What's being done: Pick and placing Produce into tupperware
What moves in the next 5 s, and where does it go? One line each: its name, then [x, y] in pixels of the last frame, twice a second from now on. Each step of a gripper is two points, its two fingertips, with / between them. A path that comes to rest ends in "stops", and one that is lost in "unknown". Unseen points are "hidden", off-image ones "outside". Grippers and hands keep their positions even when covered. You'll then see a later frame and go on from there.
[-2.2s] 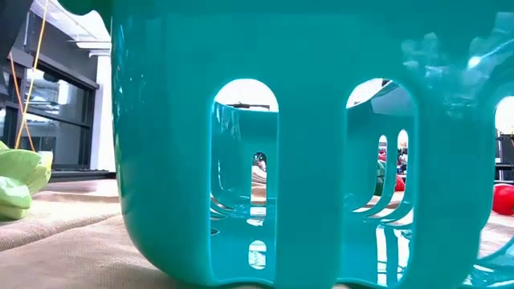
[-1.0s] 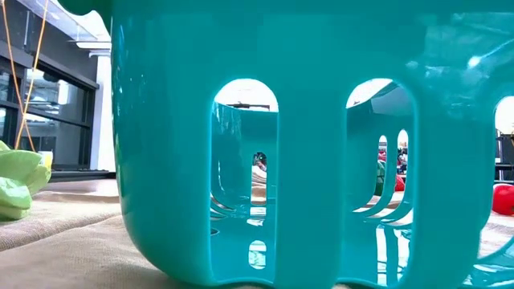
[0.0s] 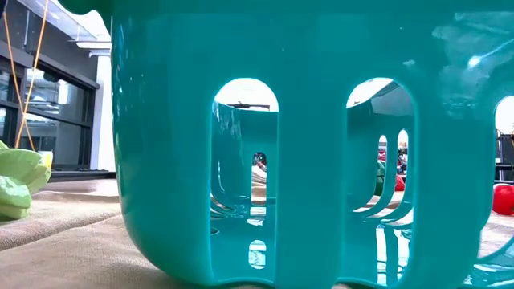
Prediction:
black cherry: hidden hidden [357, 197] [370, 203] [382, 208] [374, 210] [366, 212] [354, 211] stops

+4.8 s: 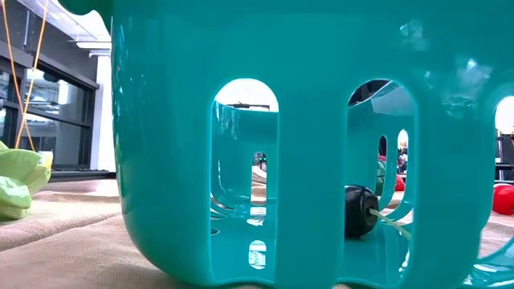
black robot gripper: [387, 159]/[365, 159] [393, 163]/[370, 163] [398, 168]/[374, 168] [398, 171]/[374, 171] [399, 174]/[375, 174] [401, 178]/[378, 178] [403, 180]/[382, 180] stops

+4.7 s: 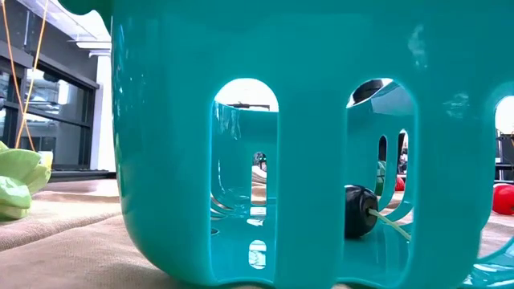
black robot gripper: [403, 181]/[385, 181] [402, 181]/[386, 181] [401, 186]/[388, 186] [401, 188]/[389, 188] [396, 168]/[385, 168] outside outside outside outside outside outside

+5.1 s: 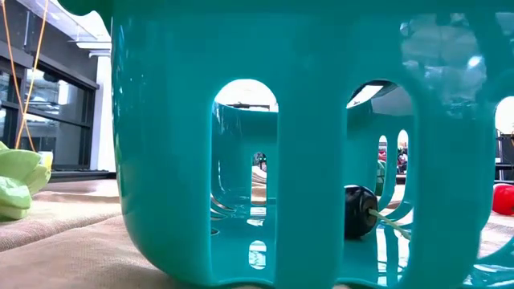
black cherry: [353, 211] [353, 211] [358, 212] [363, 212] [368, 213] stops
red cherry: hidden [259, 191] [273, 199] [288, 207] [300, 214] stops

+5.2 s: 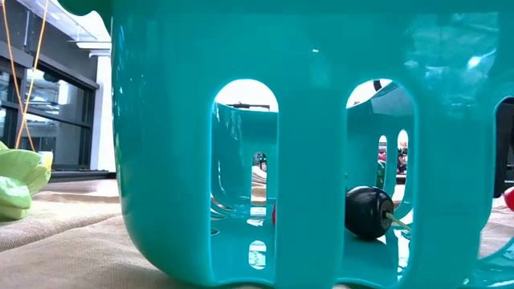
red cherry: [512, 199] [512, 199] [508, 200] [510, 200] [512, 200] [512, 201] [512, 186] hidden hidden hidden hidden
black robot gripper: [496, 197]/[512, 196] [501, 197]/[512, 196] [500, 197]/[512, 195] [499, 205]/[512, 204] [500, 213]/[512, 211] [500, 214]/[512, 212] [498, 196]/[512, 195] outside outside outside outside

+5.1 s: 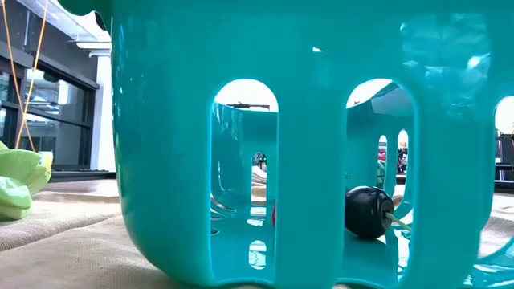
black cherry: [368, 213] [368, 213] [373, 212] [377, 212] stops
red cherry: hidden hidden [210, 217] [252, 215] [218, 222] [229, 221] [225, 221] [231, 220] [242, 218] [233, 219] [230, 220]

